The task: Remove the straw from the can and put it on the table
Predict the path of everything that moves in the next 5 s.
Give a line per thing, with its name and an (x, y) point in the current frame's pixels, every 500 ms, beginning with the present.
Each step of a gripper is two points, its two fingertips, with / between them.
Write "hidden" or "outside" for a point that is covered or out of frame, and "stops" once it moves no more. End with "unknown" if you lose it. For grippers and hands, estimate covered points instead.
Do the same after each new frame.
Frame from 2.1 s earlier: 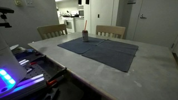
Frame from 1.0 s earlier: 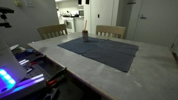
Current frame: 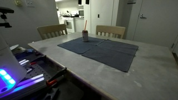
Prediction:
gripper: (88, 4)/(81, 4) (87, 4)/(80, 4) (88, 1)/(82, 3) outside/(88, 3) (99, 1)/(90, 4) (96, 8)/(88, 8) (94, 14)/(87, 13) (93, 19)/(86, 17) (91, 23)/(85, 20) (89, 26)/(83, 23) (90, 26)/(84, 23)

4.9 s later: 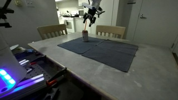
gripper: (90, 27)/(84, 24) (88, 23)/(82, 20) (87, 23)/(81, 19) (88, 23)/(82, 20) (88, 24)/(83, 21) (87, 25)/(83, 23) (85, 25)/(83, 24) (84, 25)/(84, 24) (84, 24)/(84, 23) (85, 23)/(84, 22) (85, 22)/(84, 21)

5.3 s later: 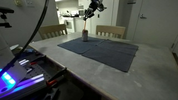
orange straw: (85, 27) (85, 26) (85, 26) (85, 25) (85, 24) (85, 23) (85, 22) (86, 20) (86, 18) (88, 18) (92, 19)
gripper: (84, 21)/(84, 20) (84, 19)/(84, 19) (84, 19)/(83, 19) (84, 18)/(83, 18) (84, 16)/(83, 16) (84, 15)/(83, 15) (83, 13)/(83, 13) (83, 11)/(83, 11) (84, 9)/(83, 9) (85, 9)/(84, 9) (87, 10)/(87, 10)

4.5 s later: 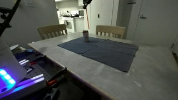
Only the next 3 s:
orange straw: (88, 18) (92, 20) (97, 22) (99, 27) (98, 33) (95, 42) (94, 42)
gripper: (85, 9)/(84, 9) (88, 10)/(87, 10) (94, 14)/(93, 15) (96, 21)/(96, 21) (97, 27)/(96, 27) (96, 29)/(93, 29) (97, 24)/(90, 24)

